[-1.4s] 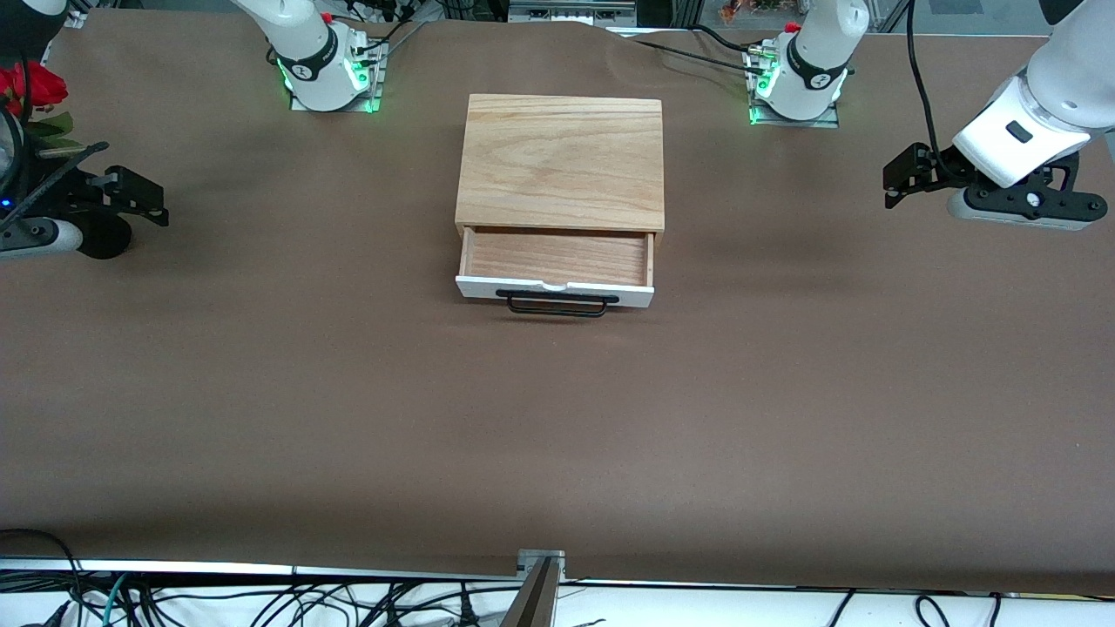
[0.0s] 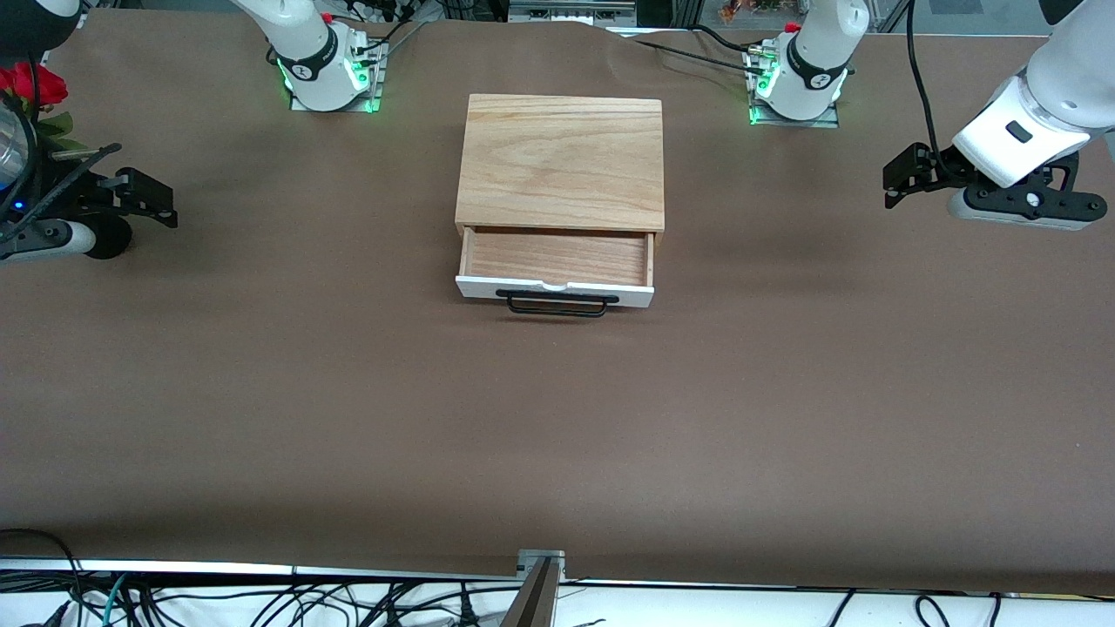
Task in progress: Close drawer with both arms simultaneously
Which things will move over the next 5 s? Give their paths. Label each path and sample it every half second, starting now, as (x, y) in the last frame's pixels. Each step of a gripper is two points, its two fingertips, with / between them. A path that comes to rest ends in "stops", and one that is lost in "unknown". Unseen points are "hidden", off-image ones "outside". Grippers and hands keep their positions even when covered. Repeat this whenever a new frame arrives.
wooden drawer with white front and black handle: (557, 240) (557, 240) (557, 240) (557, 240) (557, 240) (557, 240) (557, 240) (557, 238) (557, 229) (558, 212) (559, 195)
robot's left gripper: (889, 202)/(960, 210) (889, 202)/(960, 210) (889, 202)/(960, 210) (886, 200)/(956, 208) (779, 226)/(832, 240) (657, 292)/(702, 307) (587, 313)/(630, 327) (583, 300)/(624, 313) (585, 286)/(626, 300) (587, 266)/(628, 281) (595, 234)/(634, 249)
robot's right gripper: (99, 232)/(172, 222) (99, 232)/(172, 222) (121, 240)/(193, 228) (171, 276)/(238, 261) (299, 290)/(349, 271) (442, 315)/(486, 298) (460, 319)/(503, 304) (462, 309)/(504, 296) (467, 299)/(508, 285) (467, 278)/(507, 265) (457, 249)/(498, 235)

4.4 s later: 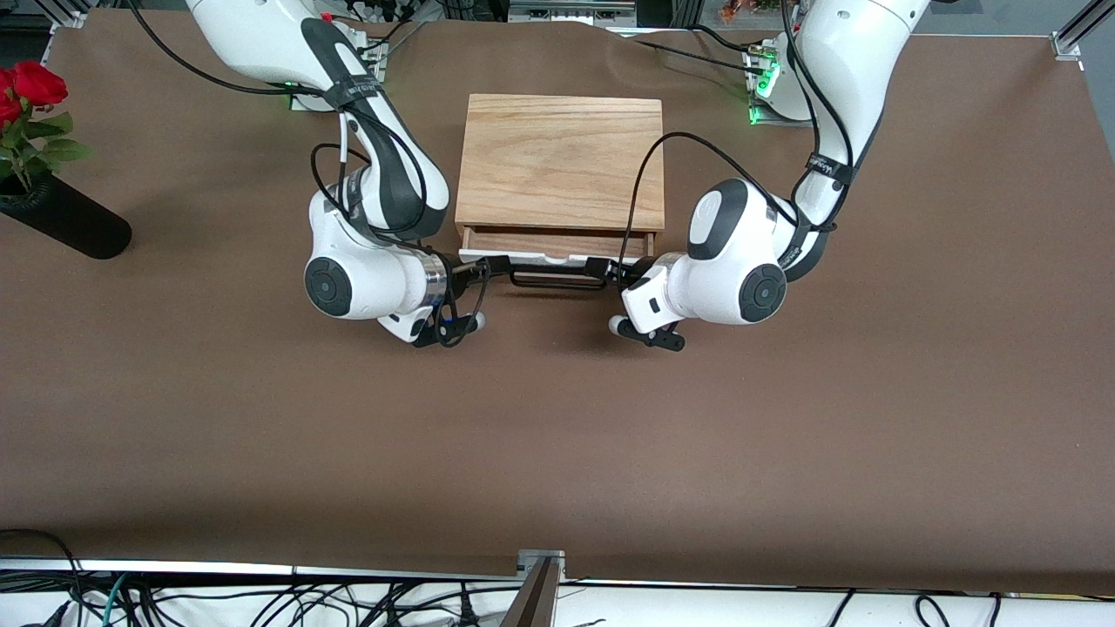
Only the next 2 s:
wooden drawer with white front and black handle: (557, 214) (559, 197) (559, 186) stops
robot's left gripper: (586, 270)/(627, 284) (594, 236)/(634, 252) (610, 236)/(651, 254) (742, 262)/(802, 284) (891, 227)/(968, 237)
robot's right gripper: (467, 282)/(508, 269) (458, 251)/(498, 237) (441, 260)/(482, 247) (324, 303)/(375, 291) (217, 246)/(281, 231)

